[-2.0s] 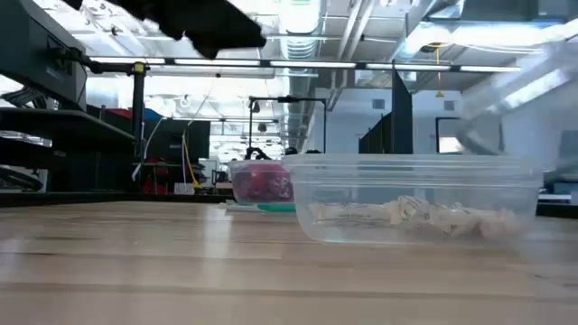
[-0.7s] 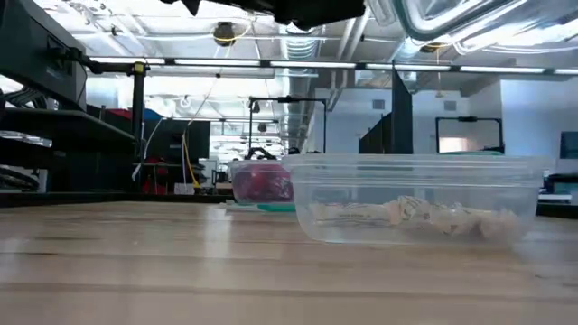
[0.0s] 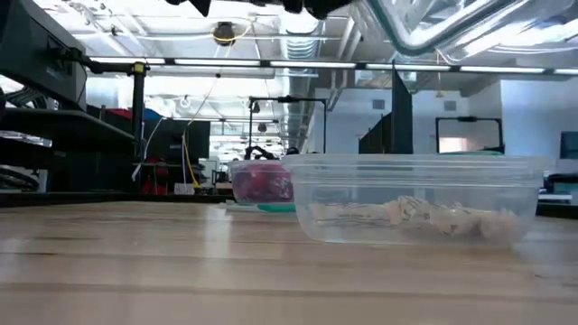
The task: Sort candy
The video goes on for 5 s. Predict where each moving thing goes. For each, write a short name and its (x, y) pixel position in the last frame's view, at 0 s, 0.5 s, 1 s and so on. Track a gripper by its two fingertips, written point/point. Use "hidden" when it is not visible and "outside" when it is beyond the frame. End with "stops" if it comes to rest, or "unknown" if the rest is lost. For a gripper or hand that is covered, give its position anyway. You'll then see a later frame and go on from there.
clear lid with teal rim: (462, 8) (447, 18) (394, 48) (382, 37) (383, 53) (396, 84) (424, 100) (422, 112) (420, 121) stops
left gripper: (359, 0)/(322, 18) (379, 11)/(325, 41) (326, 50)/(294, 59) (307, 30)/(293, 40) (302, 34)/(294, 51) (311, 64)/(298, 82) (333, 84)/(314, 101) (330, 93)/(311, 109) (325, 96)/(311, 118) (320, 80)/(319, 128) (321, 82)/(317, 128)
right gripper: outside outside (518, 32)/(545, 39) (518, 62)/(532, 68) (527, 82)/(534, 88) (531, 81)/(537, 88) (527, 79)/(533, 87) (527, 79)/(533, 86) (527, 79)/(533, 86) (521, 78)/(526, 85) (482, 84)/(491, 97)

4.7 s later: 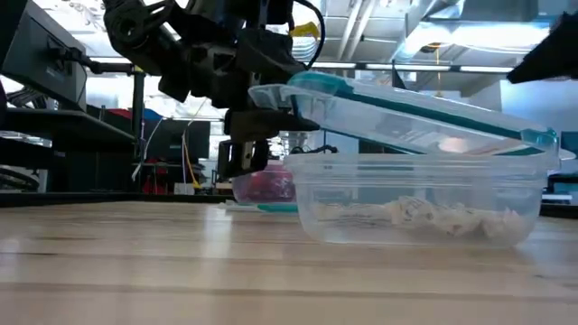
clear lid with teal rim: (420, 116) (419, 118) (418, 126) (418, 137) (418, 147) stops
left gripper: (322, 78)/(320, 126) (321, 84)/(316, 130) (315, 86)/(298, 126) (306, 85)/(272, 119) (297, 84)/(245, 111) (311, 127)/(279, 137) (316, 142)/(300, 147) (297, 153)/(286, 162) (301, 148)/(288, 157) (294, 150)/(284, 159) (278, 159)/(271, 167)
right gripper: (507, 76)/(513, 83) (466, 89)/(477, 106) (444, 102)/(456, 121) (434, 116)/(446, 129) (425, 130)/(435, 137) (426, 135)/(434, 142) (426, 135)/(435, 141) (427, 135)/(436, 140) (429, 135)/(438, 140) (457, 114)/(465, 120) (540, 146)/(555, 171)

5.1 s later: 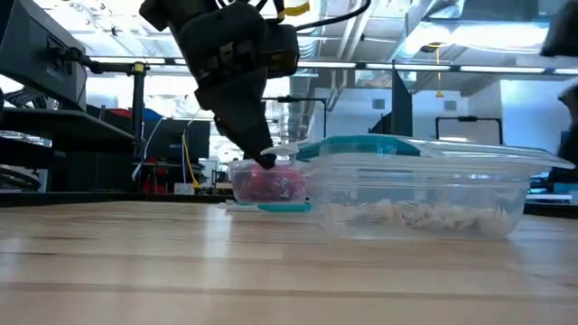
clear container of white wrapped candies: (419, 196) (419, 196) (406, 195) stops
left gripper: (275, 161)/(268, 169) (220, 170)/(212, 174) (267, 169)/(259, 175) (236, 198)/(226, 201) (235, 198)/(226, 201) (235, 198)/(226, 201) (235, 198)/(226, 201) (235, 198)/(226, 201) (238, 195)/(229, 200) (241, 192)/(232, 198) (245, 190)/(236, 196)
right gripper: (559, 155)/(576, 185) (546, 218)/(573, 237) (505, 208)/(518, 218) (499, 209)/(521, 222) (499, 209)/(523, 223) (499, 209)/(524, 224) stops

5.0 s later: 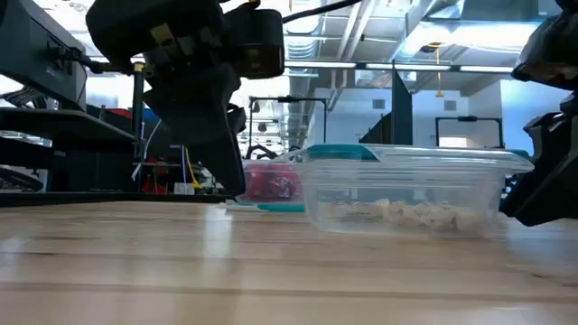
clear lid with teal rim: (414, 156) (414, 156) (414, 156) (408, 157) (400, 158) (391, 160) (391, 160) (391, 160) (396, 162) (400, 165) (400, 165)
clear container of white wrapped candies: (405, 194) (405, 194) (405, 194) (400, 194) (392, 194) (384, 193) (384, 193) (384, 193) (386, 194) (401, 195) (401, 195)
left gripper: (245, 190)/(236, 196) (281, 158)/(273, 168) (317, 126)/(310, 139) (330, 120)/(324, 133) (328, 131)/(322, 142) (326, 143)/(320, 150) (266, 128)/(257, 135) (302, 165)/(292, 175) (305, 174)/(294, 185) (299, 186)/(291, 191) (283, 195)/(273, 201)
right gripper: (499, 209)/(527, 227) (498, 210)/(525, 226) (498, 211)/(523, 225) (497, 211)/(524, 226) (496, 210)/(527, 227) (496, 209)/(530, 228) (496, 209)/(531, 229) (497, 210)/(533, 230) (497, 210)/(533, 230) (497, 210)/(532, 229) (511, 200)/(541, 218)

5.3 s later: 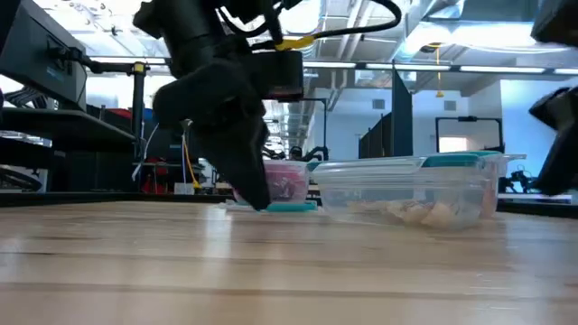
clear lid with teal rim: (400, 165) (400, 165) (400, 165) (400, 165) (400, 165) (392, 164) (377, 162) (379, 161) stops
clear container of white wrapped candies: (401, 195) (401, 195) (401, 195) (401, 195) (401, 195) (393, 195) (377, 194) stops
left gripper: (269, 204)/(259, 210) (260, 208)/(250, 214) (251, 212)/(241, 217) (246, 214)/(236, 219) (249, 213)/(239, 218) (252, 210)/(242, 216) (250, 202)/(239, 208) (271, 173)/(264, 177) (280, 161)/(273, 165) (255, 156)/(248, 160) (230, 148)/(223, 152)
right gripper: (532, 185)/(550, 196) outside outside outside (535, 219)/(551, 232) (490, 207)/(497, 224) (459, 198)/(461, 214) (453, 197)/(457, 214) (475, 210)/(490, 224) (432, 162)/(451, 176) (351, 94)/(364, 109)

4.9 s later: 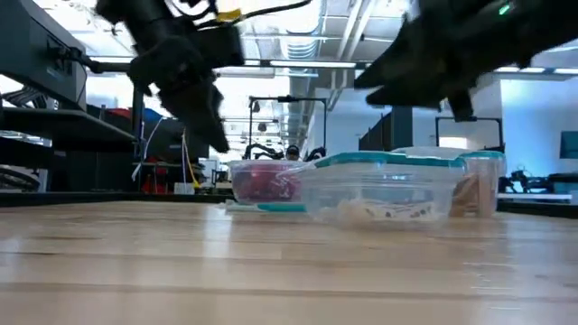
clear lid with teal rim: (384, 162) (382, 161) (383, 155) (384, 143) (373, 143) (388, 144) (399, 146) (388, 144) (332, 139) (287, 139) (281, 135)
clear container of white wrapped candies: (378, 193) (378, 194) (379, 195) (381, 197) (370, 198) (385, 198) (395, 198) (384, 198) (330, 196) (288, 193) (283, 189)
left gripper: (229, 148)/(223, 153) (231, 145)/(225, 150) (232, 140)/(226, 145) (238, 143)/(231, 148) (260, 198)/(251, 201) (263, 199)/(253, 203) (266, 149)/(239, 155) (276, 126)/(246, 131) (262, 129)/(250, 134) (184, 153)/(170, 159) (192, 157)/(178, 161)
right gripper: (354, 85)/(367, 101) (337, 131)/(352, 140) (326, 133)/(338, 144) (327, 93)/(332, 112) (339, 138)/(354, 144) (331, 139)/(346, 146) (380, 119)/(392, 124) (443, 121)/(455, 127) (470, 167)/(484, 174) (435, 188)/(444, 195) (404, 182)/(413, 190)

